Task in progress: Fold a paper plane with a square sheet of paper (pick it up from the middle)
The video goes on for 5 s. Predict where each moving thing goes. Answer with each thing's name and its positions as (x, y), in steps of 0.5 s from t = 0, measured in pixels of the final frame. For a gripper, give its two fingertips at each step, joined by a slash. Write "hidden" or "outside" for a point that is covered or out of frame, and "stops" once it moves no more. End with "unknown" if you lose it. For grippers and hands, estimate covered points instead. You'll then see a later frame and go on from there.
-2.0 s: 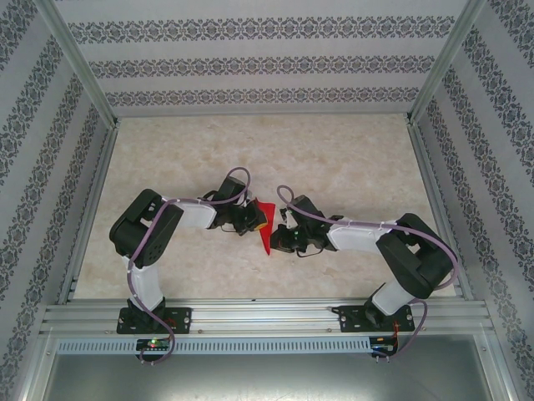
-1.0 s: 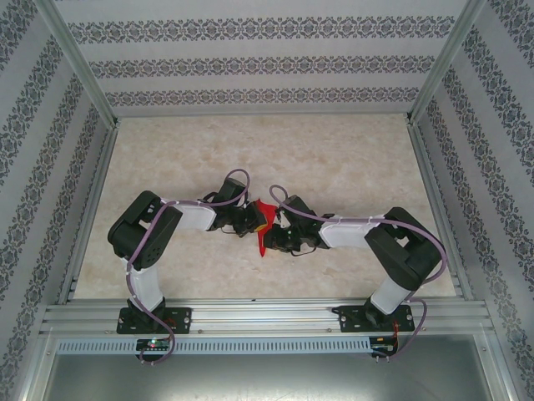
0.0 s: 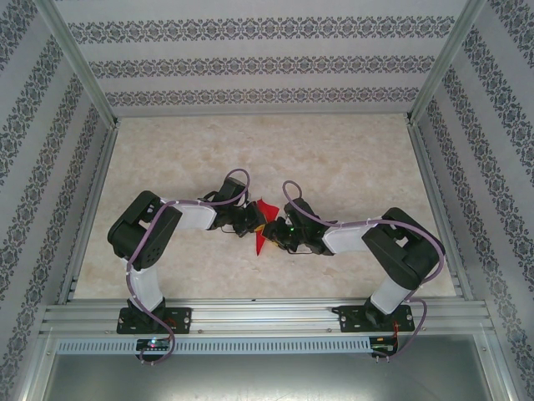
red folded paper: (264, 221) (264, 221) (266, 226) (268, 232) stops
robot's right gripper: (263, 234)/(268, 238) (263, 232)/(265, 234) (271, 236)/(271, 236) (274, 242)/(274, 242) (276, 243)/(276, 243) (276, 244)/(276, 244) (274, 241)/(278, 243) (275, 253)/(276, 253) (273, 256)/(277, 257) (276, 259)/(277, 259) (275, 260)/(277, 260)

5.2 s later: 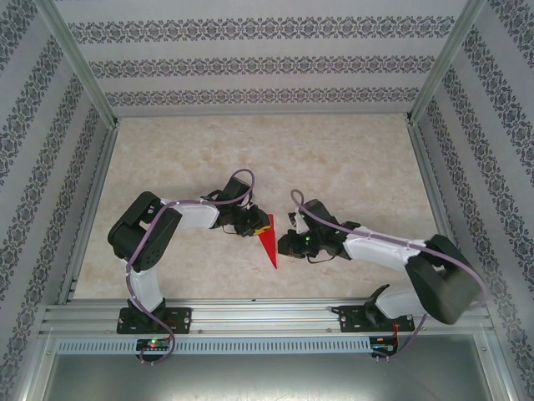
robot's right gripper: (278, 251)/(280, 251) (263, 255)/(264, 255) (262, 262)/(263, 262) (262, 269)/(262, 269) (263, 273)/(263, 273) (264, 247)/(264, 247) (263, 258)/(263, 258) (270, 257)/(271, 257) (263, 253)/(263, 253) (266, 254)/(266, 254) (267, 254)/(267, 255)

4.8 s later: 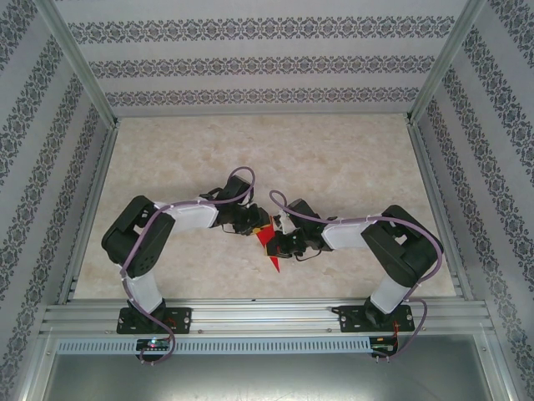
red folded paper: (266, 236) (266, 236) (266, 236) (266, 236) (264, 235) (261, 231) stops
robot's left gripper: (262, 228)/(269, 225) (259, 221)/(265, 218) (260, 228)/(265, 226) (255, 222)/(260, 220) (248, 214)/(253, 211) (247, 202)/(252, 199) (259, 223)/(263, 221) stops
robot's right gripper: (267, 254)/(267, 254) (267, 254)/(267, 255) (267, 254)/(267, 254) (267, 254)/(267, 255) (267, 254)/(267, 254) (259, 247)/(259, 247) (258, 244)/(258, 244) (258, 246)/(258, 247) (266, 261)/(266, 261) (261, 236)/(261, 236) (263, 243)/(263, 243)

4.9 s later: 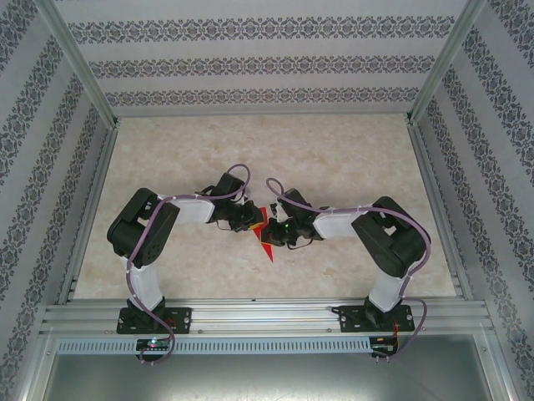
robot's left gripper: (260, 224)/(263, 222) (260, 224)/(262, 222) (260, 224)/(263, 222) (260, 224)/(263, 222) (258, 222)/(263, 219) (253, 215)/(258, 212) (239, 203)/(244, 200) (253, 207)/(258, 205) (261, 227)/(264, 226) stops
robot's right gripper: (262, 241)/(262, 241) (271, 263)/(272, 263) (257, 238)/(258, 238) (262, 244)/(262, 244) (264, 246)/(264, 246) (264, 246)/(264, 246) (264, 250)/(265, 250) (264, 250)/(265, 250) (264, 250)/(265, 250) (260, 243)/(260, 244) (270, 256)/(271, 256)

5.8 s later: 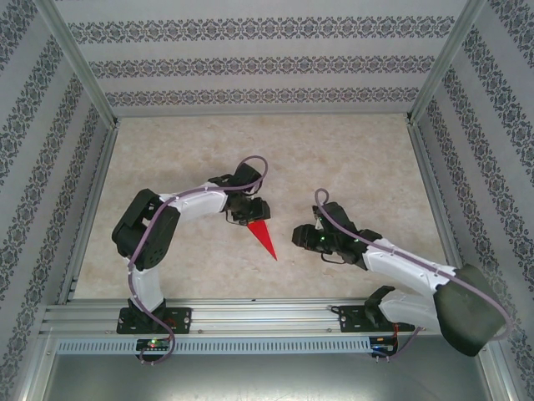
robot's left gripper: (256, 220)/(266, 218) (242, 214)/(260, 213) (251, 223)/(273, 224) (249, 224)/(271, 227) (242, 229)/(259, 231) (235, 232)/(246, 233) (233, 231)/(244, 231) stops
robot's right gripper: (294, 237)/(302, 239) (303, 231)/(317, 236) (297, 229)/(310, 235) (297, 226)/(310, 231) (296, 229)/(309, 234) (271, 230)/(282, 232) (261, 231)/(271, 234) (255, 234)/(265, 237) stops

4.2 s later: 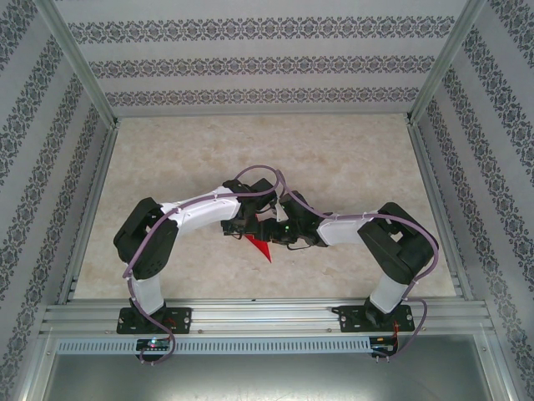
red folded paper: (256, 236) (256, 236) (256, 235) (256, 235) (260, 230) (274, 215) (274, 223) (273, 224) (271, 221) stops
robot's left gripper: (232, 231)/(243, 231) (231, 231)/(242, 231) (231, 231)/(242, 231) (232, 230)/(243, 229) (229, 226)/(241, 225) (212, 221)/(225, 217) (203, 222)/(216, 217) stops
robot's right gripper: (254, 235)/(264, 237) (253, 236)/(264, 238) (254, 238)/(264, 239) (255, 238)/(262, 238) (259, 235)/(260, 235) (278, 219)/(281, 219) (275, 226)/(280, 226) (275, 229)/(282, 229) (270, 219)/(277, 218) (270, 219)/(276, 219) (266, 214)/(275, 215)

